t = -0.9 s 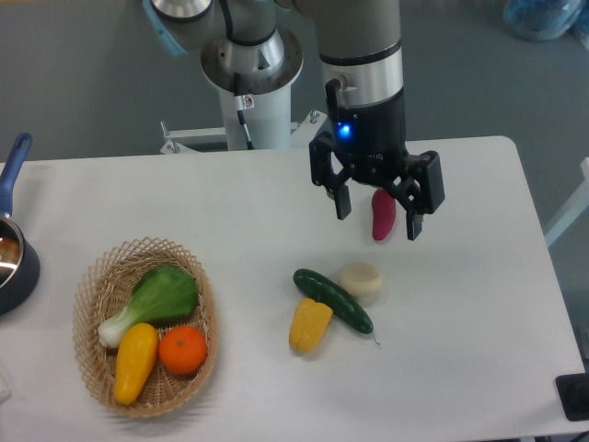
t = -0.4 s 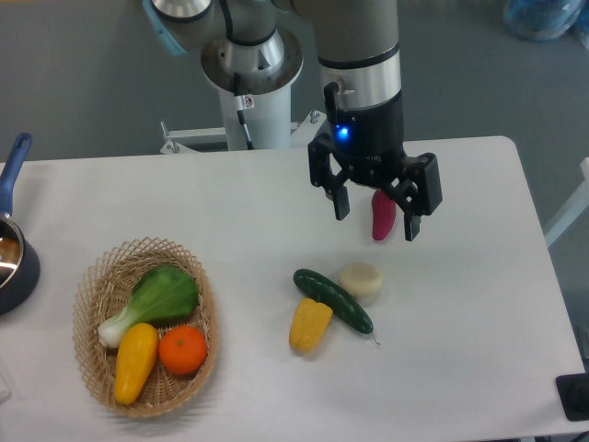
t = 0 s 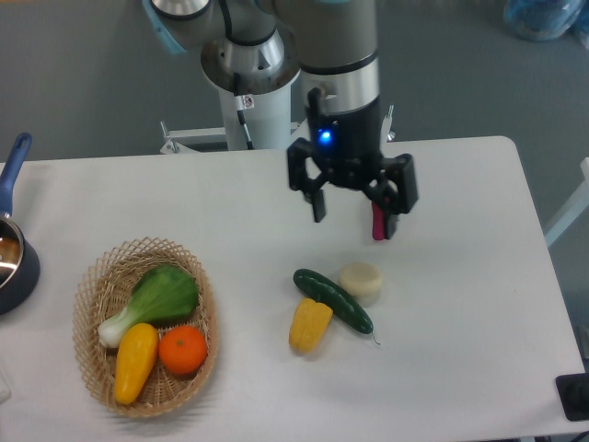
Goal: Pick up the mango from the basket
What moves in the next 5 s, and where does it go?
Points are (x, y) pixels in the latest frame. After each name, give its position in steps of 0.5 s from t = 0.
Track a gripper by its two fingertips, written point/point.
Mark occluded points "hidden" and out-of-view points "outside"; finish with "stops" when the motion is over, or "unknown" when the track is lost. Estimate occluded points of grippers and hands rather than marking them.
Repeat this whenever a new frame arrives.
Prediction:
yellow mango: (135, 363) (135, 363) (135, 363) (135, 363) (135, 363) (135, 363) (135, 363) (135, 363) (124, 362) (126, 357) (200, 367)
gripper: (394, 233)/(329, 217) (266, 257)/(205, 243) (182, 318)/(120, 306) (155, 359)/(99, 345) (157, 360)/(104, 346) (158, 363)/(107, 349) (155, 370)/(104, 355) (153, 373)/(104, 358) (134, 370)/(115, 364) (133, 363)/(114, 357) (219, 372)/(193, 368)

